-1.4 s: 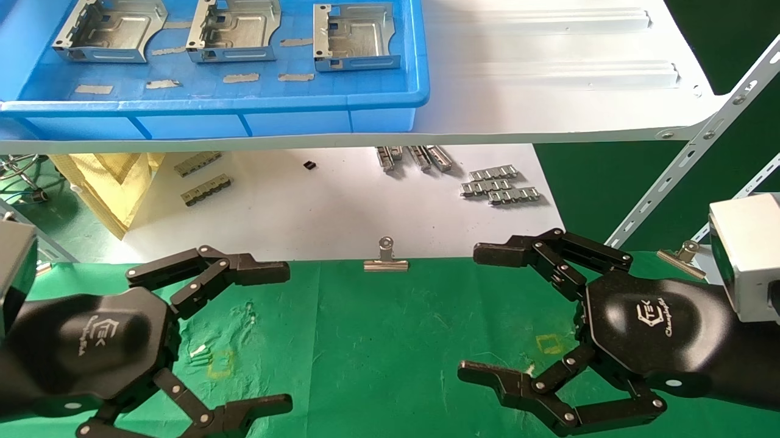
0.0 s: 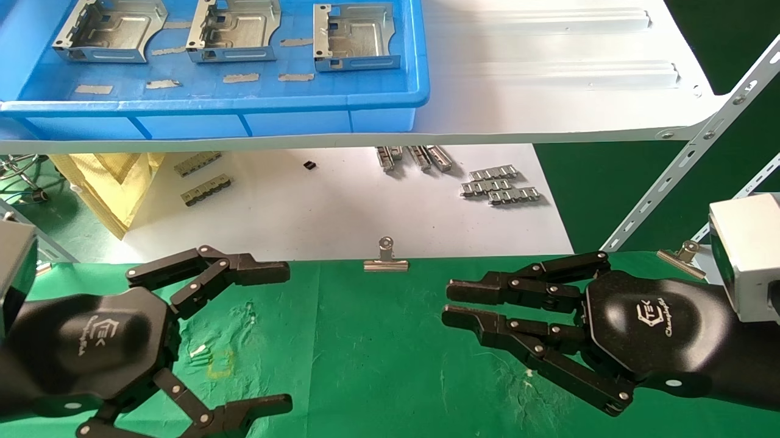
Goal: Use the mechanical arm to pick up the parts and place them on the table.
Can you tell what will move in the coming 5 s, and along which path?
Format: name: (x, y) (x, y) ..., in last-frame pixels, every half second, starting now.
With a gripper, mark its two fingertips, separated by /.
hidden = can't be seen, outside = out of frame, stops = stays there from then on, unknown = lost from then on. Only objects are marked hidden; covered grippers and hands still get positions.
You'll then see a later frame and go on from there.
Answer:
silver metal bracket: (235, 29) (235, 29) (235, 29) (235, 29) (235, 29) (237, 31) (244, 21) (253, 2) (242, 183) (230, 331) (218, 351)
robot's left gripper: (262, 412)/(267, 302) (265, 363)/(264, 265) (265, 77)/(231, 29) (236, 15)/outside (222, 38)/(180, 18) (222, 35)/(189, 23) (215, 17)/(200, 12) outside (245, 58)/(241, 46) (237, 281)/(238, 271) (223, 331)/(224, 322)
robot's right gripper: (412, 329)/(418, 290) (412, 313)/(413, 304) (412, 311)/(413, 306) (412, 311)/(413, 306) (412, 311)/(413, 306) (412, 311)/(413, 306) (412, 311)/(413, 306) (412, 315)/(413, 302) (413, 333)/(419, 287) (421, 361)/(432, 268) (428, 372)/(439, 261)

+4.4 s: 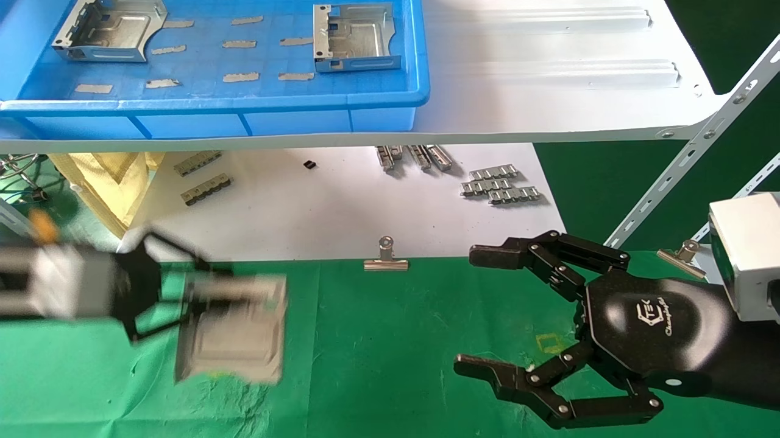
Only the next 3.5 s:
silver metal bracket: (233, 327) (221, 347) (218, 354) stops
robot's left gripper: (243, 249)/(242, 238) (224, 329)/(226, 320) (218, 334)/(219, 325) (234, 287)/(232, 268) (229, 240)/(215, 204) (235, 260)/(219, 207) (244, 281)/(231, 218) (252, 316)/(245, 240)
robot's right gripper: (419, 356)/(429, 271) (427, 371)/(439, 261) stops

